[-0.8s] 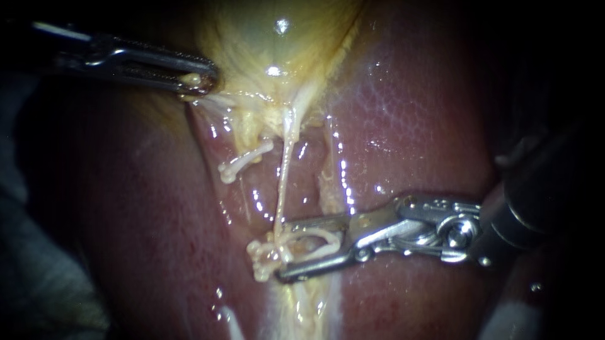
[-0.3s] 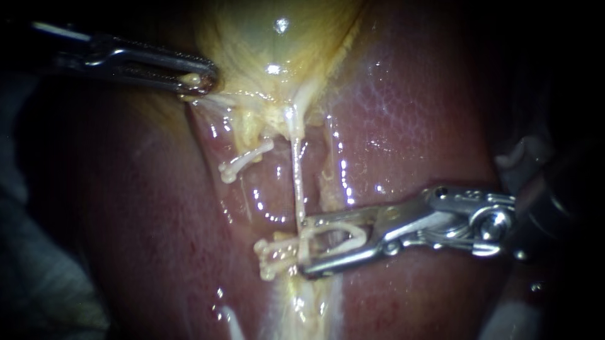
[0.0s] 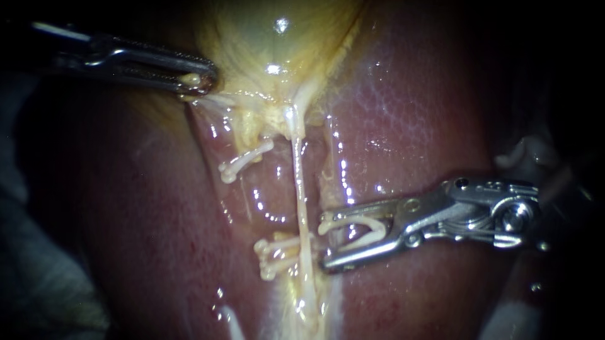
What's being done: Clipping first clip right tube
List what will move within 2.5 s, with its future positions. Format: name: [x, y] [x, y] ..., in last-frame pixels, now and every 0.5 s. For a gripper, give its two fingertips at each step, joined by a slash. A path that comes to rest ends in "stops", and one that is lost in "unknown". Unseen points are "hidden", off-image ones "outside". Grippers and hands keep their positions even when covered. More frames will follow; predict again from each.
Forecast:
white surgical clip: [352, 235] [334, 235] [311, 239] [297, 244] [294, 252] [293, 263]
thin pale tissue tube: [302, 204] [300, 204] [291, 204] [291, 205] [294, 208] [294, 214]
right gripper: [321, 216]/[323, 266] [305, 216]/[306, 266] [281, 220]/[282, 269] [267, 225]/[267, 274] [262, 233]/[264, 282] [259, 244]/[262, 293]

